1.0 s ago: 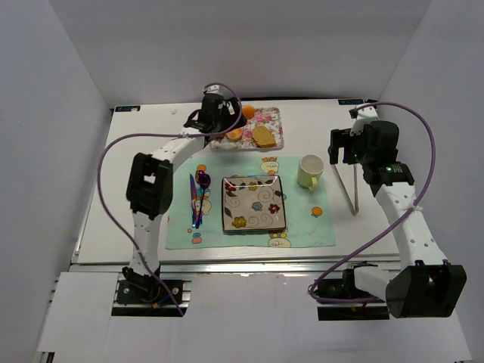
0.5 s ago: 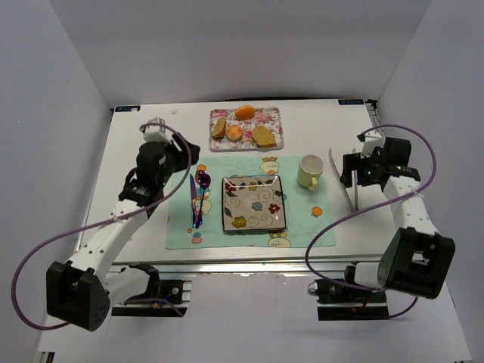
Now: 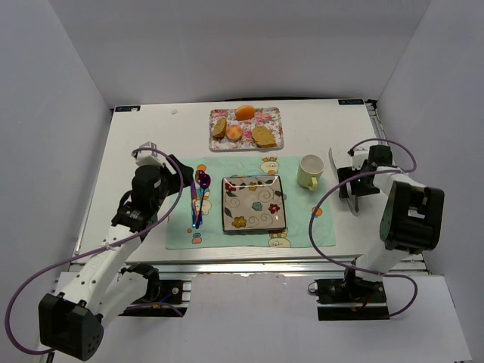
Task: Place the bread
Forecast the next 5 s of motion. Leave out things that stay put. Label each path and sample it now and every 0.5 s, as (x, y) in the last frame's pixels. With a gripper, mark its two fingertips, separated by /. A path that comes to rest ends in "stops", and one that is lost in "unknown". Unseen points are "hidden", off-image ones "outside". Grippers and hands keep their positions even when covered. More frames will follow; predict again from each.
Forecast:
metal tongs: (347, 183) (348, 175) (321, 113) (278, 135) (279, 143) (283, 147) (281, 145) (281, 185) (277, 181) (268, 154) (261, 141)
large bread slice: (263, 137) (263, 137) (263, 137) (263, 137) (263, 137) (262, 136) (261, 138) (250, 182) (250, 190) (250, 194) (250, 194)
robot's right gripper: (341, 196)/(362, 193) (348, 185)/(351, 185) (319, 117)/(328, 112) (280, 141)/(285, 136) (279, 150)/(284, 144) (282, 155)/(288, 147) (284, 149)/(287, 146) (290, 190)/(292, 187) (286, 203)/(289, 196) (271, 160)/(274, 155) (263, 145)/(268, 137)

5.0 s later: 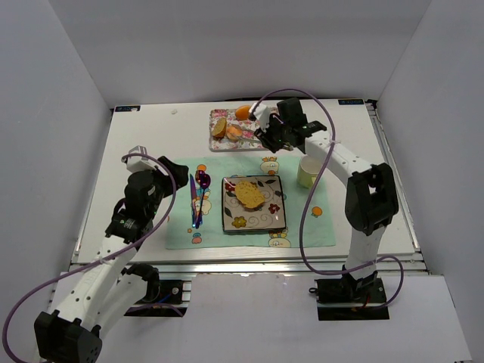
metal tongs: (261, 141) (257, 141) (256, 141) (255, 141) (257, 143) (261, 143) (272, 163) (287, 203) (303, 196) (340, 167) (345, 182)
round bread roll: (234, 133) (234, 133) (235, 133) (235, 132) (237, 132) (239, 129) (246, 148) (255, 189) (256, 192) stops
robot's left gripper: (169, 175)/(186, 166) (170, 175)/(187, 167) (170, 175)/(187, 167) (170, 175)/(186, 167) (170, 175)/(186, 167) (170, 174)/(187, 165) (171, 173)/(188, 165) (173, 175)/(190, 167) (173, 175)/(189, 167) (190, 170)/(192, 169) (199, 176)/(209, 173)
robot's right gripper: (263, 145)/(268, 137) (258, 147)/(263, 137) (257, 147)/(262, 137) (259, 148)/(264, 138) (263, 146)/(265, 142) (268, 146)/(270, 142) (287, 178)/(288, 174) (295, 210)/(296, 206) (290, 205)/(293, 196) (331, 161)/(333, 160) (338, 198)/(348, 198)

